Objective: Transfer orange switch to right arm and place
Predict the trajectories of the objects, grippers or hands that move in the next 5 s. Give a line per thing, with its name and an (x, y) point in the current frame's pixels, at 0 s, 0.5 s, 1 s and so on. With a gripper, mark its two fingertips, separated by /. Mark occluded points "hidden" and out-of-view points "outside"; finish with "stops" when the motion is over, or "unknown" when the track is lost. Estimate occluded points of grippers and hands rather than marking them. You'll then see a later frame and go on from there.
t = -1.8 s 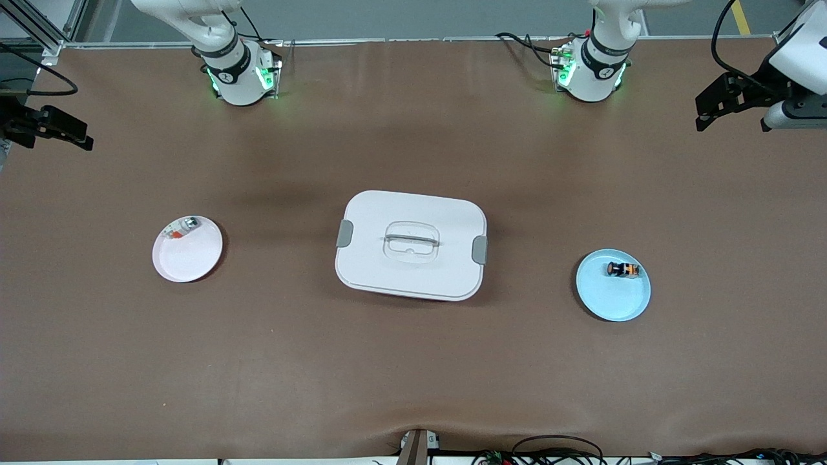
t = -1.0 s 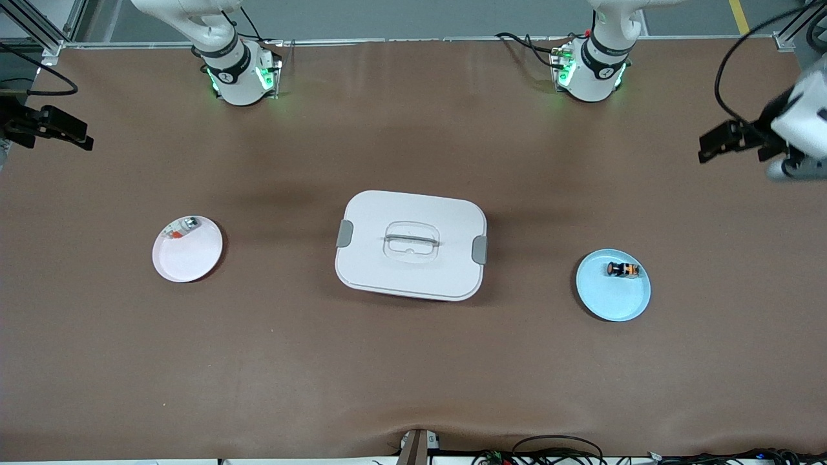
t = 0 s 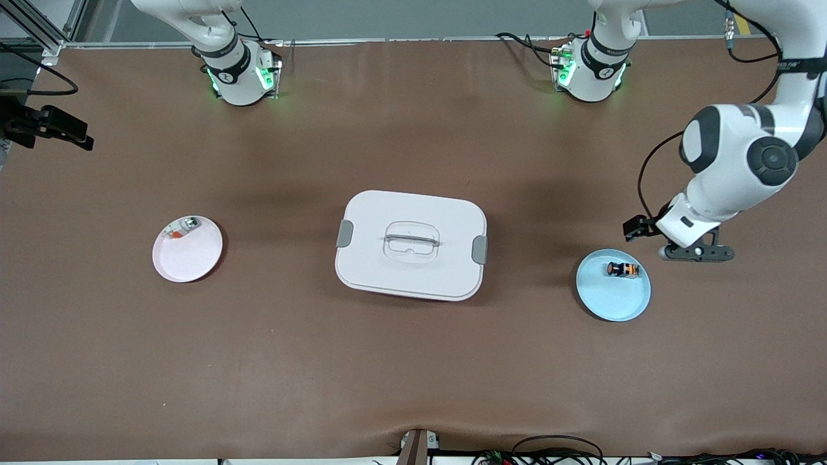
orange and black switch: (623, 270) (623, 270) (623, 270) (623, 270) (623, 270) (628, 268) (608, 239) (514, 198) (457, 177) (416, 162) (377, 147)
robot's left gripper: (629, 239)/(668, 240) (613, 259)/(648, 262) (611, 266)/(646, 270) (608, 269)/(642, 273) (609, 271)/(634, 274) (622, 277)/(649, 280) (607, 243)/(637, 241) (505, 203)/(532, 192) (420, 168)/(443, 148) (373, 170)/(390, 143) (364, 172)/(378, 142)
robot's right gripper: (36, 143)/(90, 145) (36, 143)/(90, 145) (38, 143)/(92, 145) (38, 143)/(91, 145) (39, 144)/(93, 145) (73, 150)/(128, 146) (109, 148)/(164, 142) (215, 128)/(263, 126) (311, 143)/(347, 141) (330, 135)/(357, 138) (335, 140)/(361, 144)

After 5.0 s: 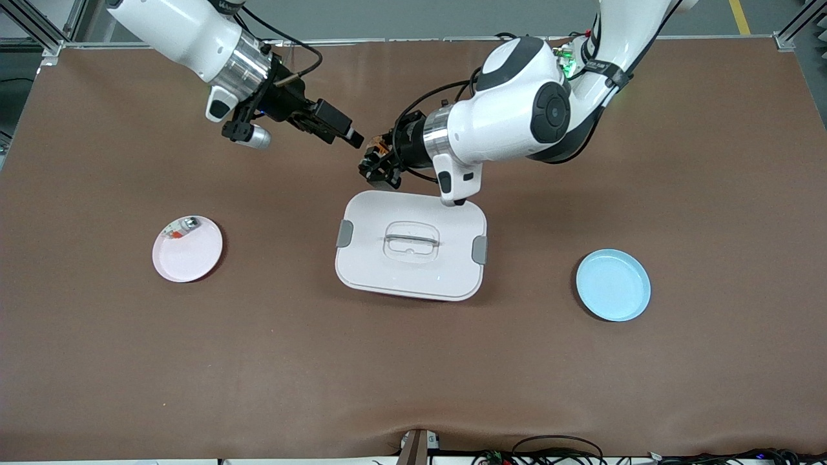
orange and black switch: (377, 147) (376, 142) (376, 140) (376, 139) (368, 139) (353, 140) (338, 141) (295, 139) (224, 153) (182, 179) (167, 203)
robot's left gripper: (364, 172)/(379, 143) (361, 170)/(375, 141) (360, 172)/(375, 143) (360, 172)/(374, 143) (359, 172)/(374, 143) (364, 185)/(382, 146) (393, 213)/(412, 176) (448, 249)/(477, 220) (545, 263)/(582, 238) (675, 241)/(724, 223) (709, 183)/(765, 174)
robot's right gripper: (334, 139)/(360, 143) (343, 150)/(370, 156) (361, 145)/(390, 150) (368, 146)/(392, 150) (374, 148)/(388, 150) (374, 149)/(387, 151) (361, 136)/(376, 138) (298, 121)/(316, 116) (212, 144)/(231, 132) (154, 181)/(169, 165) (148, 216)/(159, 200)

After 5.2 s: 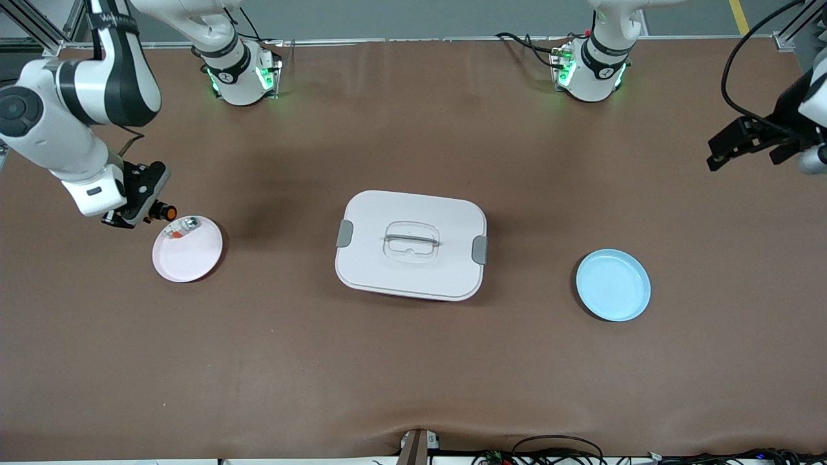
orange and black switch: (163, 212) (170, 239) (184, 249) (189, 252) stops
robot's left gripper: (712, 165)/(769, 159) (701, 146)/(759, 141) (711, 149)/(768, 142) (713, 160)/(769, 152) (708, 165)/(763, 158) (707, 165)/(763, 159) (709, 165)/(765, 159) (722, 165)/(778, 158) (729, 163)/(786, 157) stops
robot's right gripper: (146, 221)/(156, 206) (157, 248)/(164, 233) (172, 259)/(178, 244) (177, 261)/(182, 247) (179, 261)/(184, 248) (175, 267)/(185, 240) (164, 271)/(175, 241) (175, 257)/(194, 228) (163, 241)/(196, 225) (155, 228)/(192, 228) (128, 233)/(168, 234)

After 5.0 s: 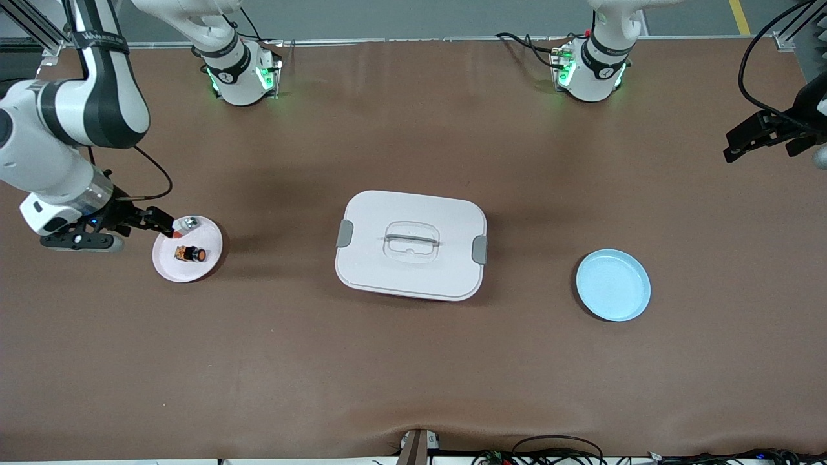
robot's left gripper: (729, 158)/(786, 152) (727, 156)/(785, 151) (727, 155)/(785, 149) (728, 155)/(785, 149) (727, 154)/(784, 148) (706, 146)/(765, 144) stops
robot's right gripper: (129, 233)/(169, 234) (108, 227)/(150, 228) (104, 227)/(148, 228) (86, 221)/(132, 223) (66, 202)/(116, 204) (52, 189)/(104, 192) (54, 172)/(105, 175) (35, 147)/(87, 151) (49, 130)/(99, 134) (44, 116)/(93, 121) (43, 114)/(92, 118)

